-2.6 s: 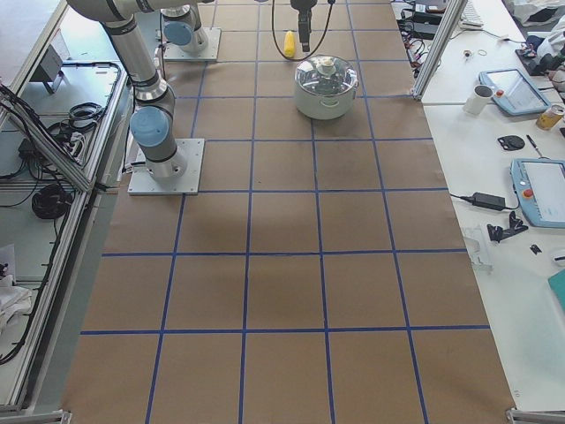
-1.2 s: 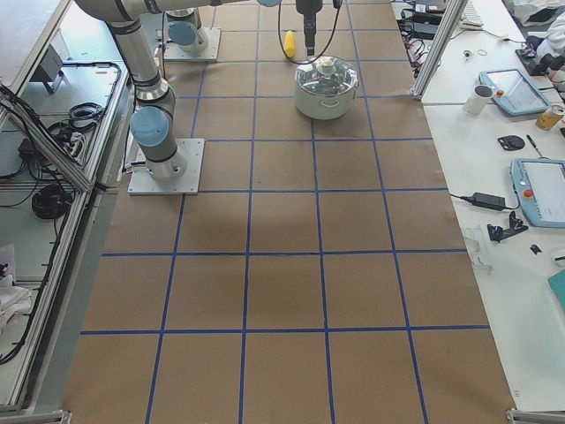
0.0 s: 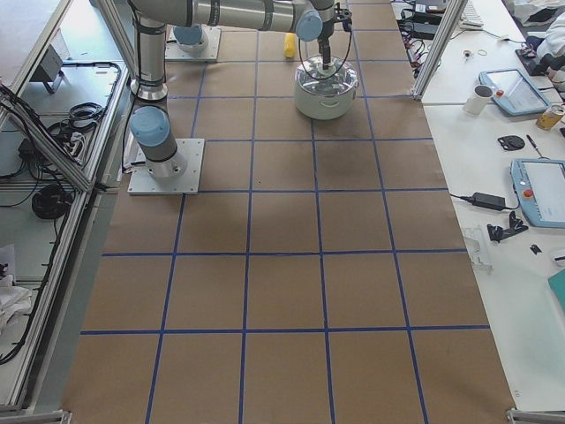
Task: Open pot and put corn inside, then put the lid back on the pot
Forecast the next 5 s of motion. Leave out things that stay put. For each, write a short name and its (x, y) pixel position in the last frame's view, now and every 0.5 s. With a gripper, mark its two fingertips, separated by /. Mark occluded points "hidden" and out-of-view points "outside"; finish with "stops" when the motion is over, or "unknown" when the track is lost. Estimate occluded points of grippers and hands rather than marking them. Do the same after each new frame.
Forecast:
glass pot lid: (326, 74) (326, 74) (326, 74) (326, 74) (326, 74) (323, 72) (318, 68) (313, 64) (307, 65) (301, 68) (299, 69)
yellow corn cob: (290, 44) (290, 44) (290, 44) (290, 44) (290, 44) (290, 43) (291, 41) (292, 40) (301, 29) (315, 13) (325, 21)
robot's left gripper: outside (294, 18)/(313, 21) (293, 31)/(311, 34) (289, 41)/(306, 44) (285, 47)/(302, 51) (283, 45)/(299, 50) (282, 46)/(297, 51) (286, 49)/(293, 51) (293, 31)/(300, 33) (310, 10)/(316, 11) (322, 20)/(329, 21)
robot's right gripper: (322, 56)/(326, 71) (329, 61)/(330, 75) (331, 58)/(332, 72) (330, 60)/(331, 74) (330, 64)/(330, 74) (330, 65)/(331, 72) (332, 53)/(333, 61) (321, 48)/(321, 57) (309, 52)/(309, 61) (304, 55)/(304, 64) (304, 55)/(304, 64)

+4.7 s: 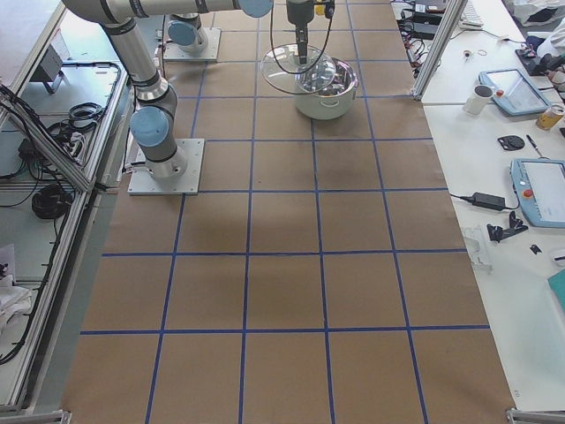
glass pot lid: (298, 69) (299, 69) (299, 69) (299, 70) (299, 70) (299, 70) (299, 69) (299, 69) (302, 68) (310, 67) (323, 66)
yellow corn cob: (320, 8) (328, 28) (330, 45) (332, 60) (332, 68) (332, 76) (329, 80) (327, 83) stops
robot's left gripper: (314, 10)/(320, 11) (323, 30)/(330, 31) (324, 54)/(331, 54) (327, 66)/(334, 66) (327, 71)/(334, 71) (328, 75)/(335, 75) (329, 79)/(335, 79) (326, 78)/(338, 77) (322, 72)/(344, 70) (323, 62)/(345, 62) (322, 25)/(343, 27)
robot's right gripper: (304, 55)/(304, 64) (305, 56)/(305, 65) (305, 56)/(305, 65) (305, 56)/(305, 65) (305, 56)/(305, 65) (305, 56)/(305, 65) (305, 56)/(305, 65) (304, 56)/(305, 65) (305, 55)/(306, 64) (316, 52)/(316, 61) (321, 50)/(321, 59)

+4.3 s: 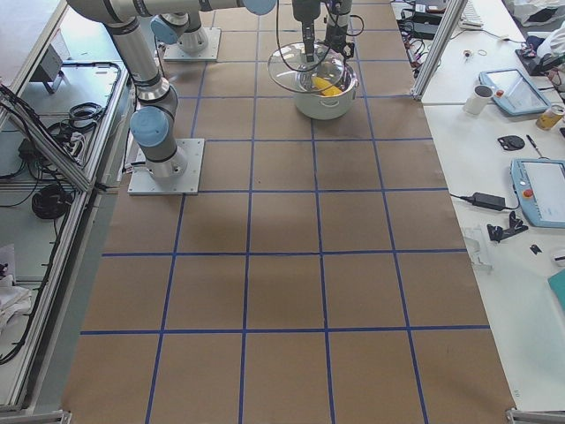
glass pot lid: (305, 67) (318, 66) (331, 65) (337, 65) (339, 66) (338, 68) (334, 70) (329, 71) stops
robot's left gripper: (322, 68)/(344, 68) (324, 40)/(346, 41) (315, 8)/(336, 11) outside outside outside outside stops
robot's right gripper: (311, 54)/(311, 63) (318, 51)/(319, 60) (334, 50)/(335, 58) (343, 51)/(344, 58) (345, 51)/(345, 59) (343, 57)/(344, 65) (337, 59)/(337, 67) (333, 61)/(332, 69) (330, 63)/(329, 71) stops

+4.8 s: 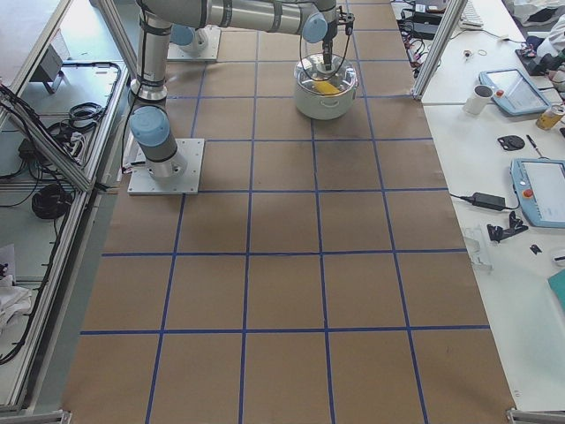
robot's right gripper: (330, 64)/(329, 72) (329, 65)/(328, 73) (331, 64)/(330, 72) (332, 64)/(331, 72) (332, 65)/(331, 72) (331, 66)/(330, 73) (330, 66)/(330, 74) (330, 67)/(330, 75) (332, 57)/(333, 71) (328, 47)/(328, 61) (311, 39)/(309, 54)

